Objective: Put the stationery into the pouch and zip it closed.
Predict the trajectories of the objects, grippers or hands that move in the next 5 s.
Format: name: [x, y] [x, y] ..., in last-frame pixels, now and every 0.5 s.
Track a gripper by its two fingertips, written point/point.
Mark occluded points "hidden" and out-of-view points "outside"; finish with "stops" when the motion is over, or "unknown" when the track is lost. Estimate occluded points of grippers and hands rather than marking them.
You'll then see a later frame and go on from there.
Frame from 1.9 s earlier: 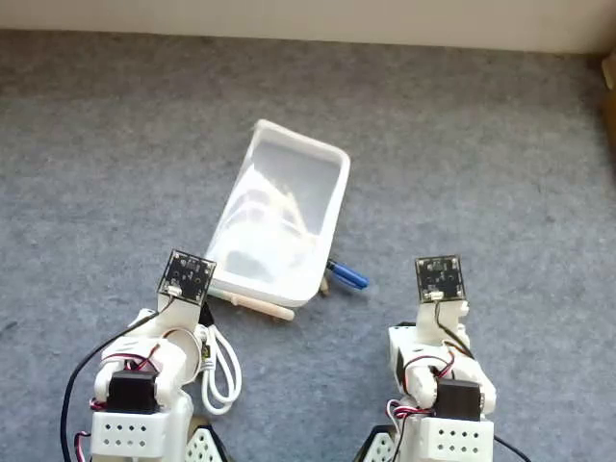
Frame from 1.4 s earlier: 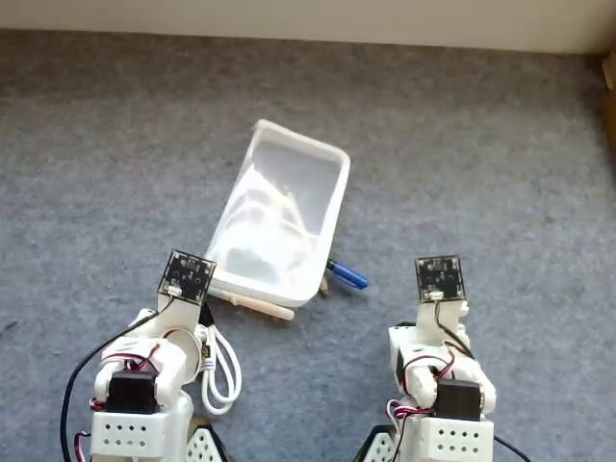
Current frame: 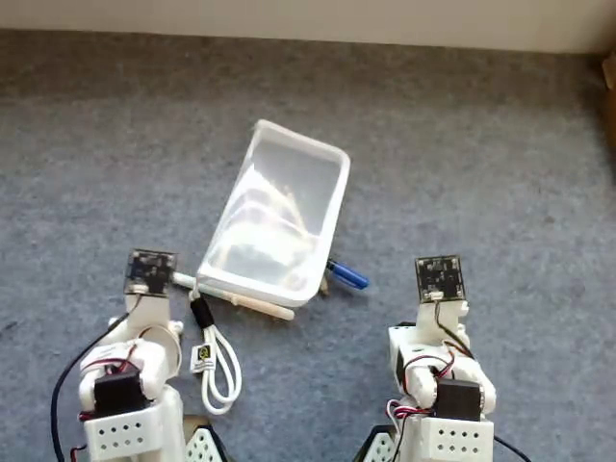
left gripper: [152, 320]/[164, 320] [139, 323]/[150, 322] [125, 325]/[137, 323] [108, 330]/[120, 327] [99, 333]/[111, 329] stops
right gripper: [408, 324]/[420, 324] [398, 308]/[409, 307] [387, 292]/[399, 290] [367, 287]/[382, 283] [316, 303]/[340, 291] [256, 327]/[287, 308] [217, 347]/[250, 324] [208, 345]/[239, 322] [208, 343]/[233, 324] [211, 340]/[223, 330] [212, 339]/[221, 331]

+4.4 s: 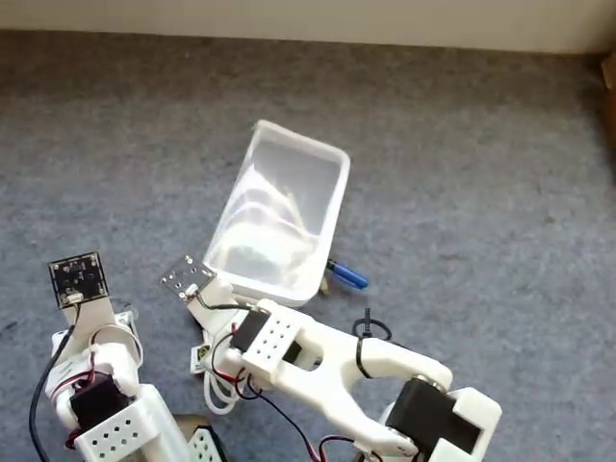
translucent white zipper pouch: [276, 214] [276, 214] [276, 214] [276, 214] [284, 215] [291, 216] [294, 217] [297, 218] [297, 218] [297, 215] [297, 211]
left gripper: [98, 333]/[115, 327] [98, 333]/[115, 327] [98, 333]/[115, 327] [98, 333]/[115, 327] [98, 333]/[115, 327] [98, 333]/[115, 327] [98, 333]/[115, 327] [98, 333]/[115, 327] [98, 333]/[115, 327] [98, 333]/[115, 327] [100, 323]/[125, 316]
right gripper: [211, 340]/[223, 330] [212, 339]/[222, 331] [216, 342]/[226, 334] [238, 340]/[247, 333] [279, 336]/[289, 329] [307, 333]/[319, 326] [310, 335]/[325, 324] [313, 336]/[330, 322] [287, 330]/[312, 310] [286, 324]/[303, 311] [285, 316]/[296, 308]

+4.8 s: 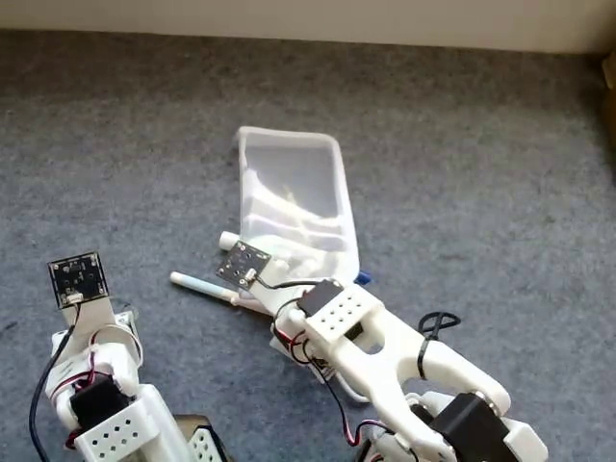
translucent white zipper pouch: [296, 213] [298, 209] [300, 206] [301, 204] [302, 203] [302, 203] [302, 203] [302, 203] [299, 200] [291, 198] [276, 198]
left gripper: [98, 333]/[115, 327] [102, 309]/[141, 300] [106, 285]/[168, 272] [123, 270]/[195, 260] [149, 260]/[222, 259] [166, 261]/[239, 266] [175, 267]/[248, 274] [185, 271]/[254, 279] [194, 265]/[249, 266] [203, 262]/[238, 260] [204, 259]/[218, 258]
right gripper: [287, 320]/[297, 312] [282, 310]/[293, 302] [278, 300]/[289, 292] [278, 293]/[289, 286] [282, 290]/[292, 282] [282, 290]/[293, 282] [282, 290]/[293, 282] [282, 290]/[293, 282] [282, 290]/[293, 282] [286, 288]/[297, 280] [300, 282]/[310, 275]

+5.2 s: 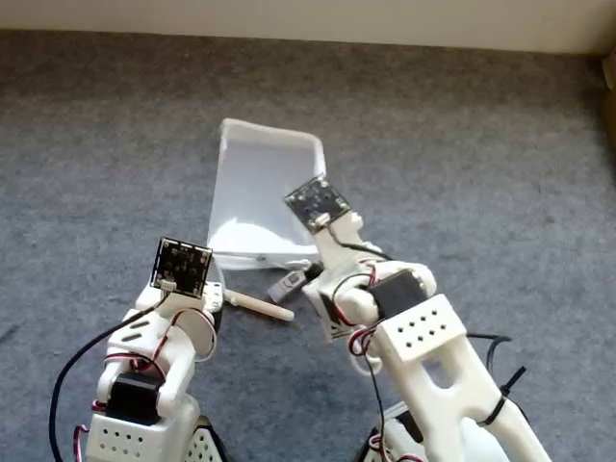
translucent white zipper pouch: [268, 196] [267, 195] [267, 196] [274, 198] [279, 208] [267, 215] [251, 222] [239, 225] [223, 219] [190, 218] [174, 219]
blue and black marker: hidden [314, 255] [314, 255] [314, 255] [314, 255] [314, 255] [314, 255] [314, 255] [317, 245] [319, 239] [319, 239]
left gripper: [204, 258]/[213, 258] [204, 258]/[213, 258] [204, 258]/[213, 258] [216, 259]/[224, 259] [216, 265]/[226, 265] [200, 262]/[210, 262] [181, 256]/[191, 256] [166, 250]/[175, 250] [144, 225]/[154, 225] [113, 217]/[123, 215] [100, 221]/[110, 218]
right gripper: [311, 276]/[321, 270] [346, 260]/[357, 255] [358, 256]/[368, 252] [348, 256]/[359, 251] [341, 267]/[351, 261] [339, 271]/[349, 265] [339, 275]/[354, 266] [345, 282]/[377, 264] [347, 275]/[383, 258] [348, 276]/[384, 259] [335, 269]/[370, 252]

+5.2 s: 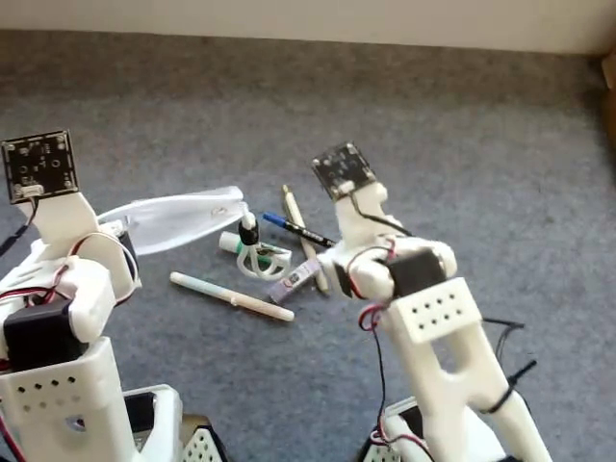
translucent white zipper pouch: [173, 219] [157, 219] [157, 219] [157, 219] [157, 219] [165, 220] [188, 216] [202, 213] [213, 187] [209, 184] [206, 182]
blue and black marker: [319, 239] [319, 239] hidden hidden [311, 250] [322, 247] [338, 243] [346, 236] [346, 237] [347, 234] [348, 231]
left gripper: [100, 221]/[110, 218] [79, 228]/[89, 224] [79, 228]/[89, 224] [79, 228]/[89, 224] [79, 228]/[89, 224] [90, 224]/[100, 221] [114, 217]/[123, 215] [124, 210]/[134, 208] [134, 166]/[143, 165] [130, 163]/[140, 162] [127, 161]/[136, 159]
right gripper: [326, 264]/[361, 246] [276, 243]/[309, 223] [267, 238]/[296, 218] [271, 228]/[291, 214] [284, 216]/[295, 210] [299, 205]/[309, 199] [313, 205]/[323, 200] [329, 194]/[340, 192] [329, 195]/[340, 193] [331, 194]/[342, 191] [332, 192]/[344, 189]

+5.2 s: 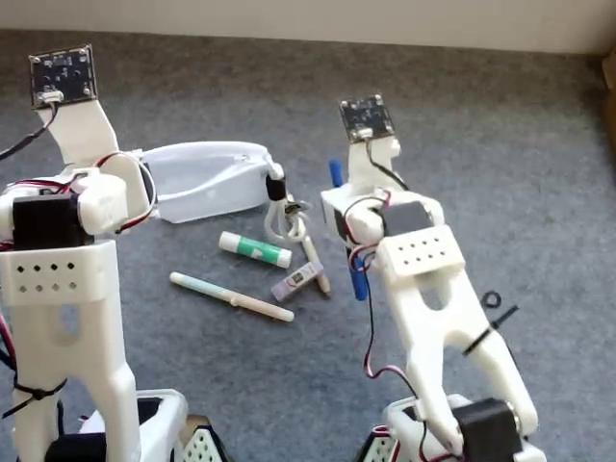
blue and black marker: [348, 230] [345, 222] [319, 208] [270, 184] [237, 146] [223, 118] [209, 113] [200, 128] [211, 166] [213, 180] [207, 188]
right gripper: [333, 192]/[345, 189] [332, 185]/[344, 182] [303, 176]/[317, 173] [250, 164]/[267, 159] [218, 130]/[240, 124] [205, 100]/[231, 94] [191, 93]/[214, 88] [182, 108]/[202, 102] [198, 146]/[220, 139] [206, 162]/[227, 147] [216, 176]/[237, 157]

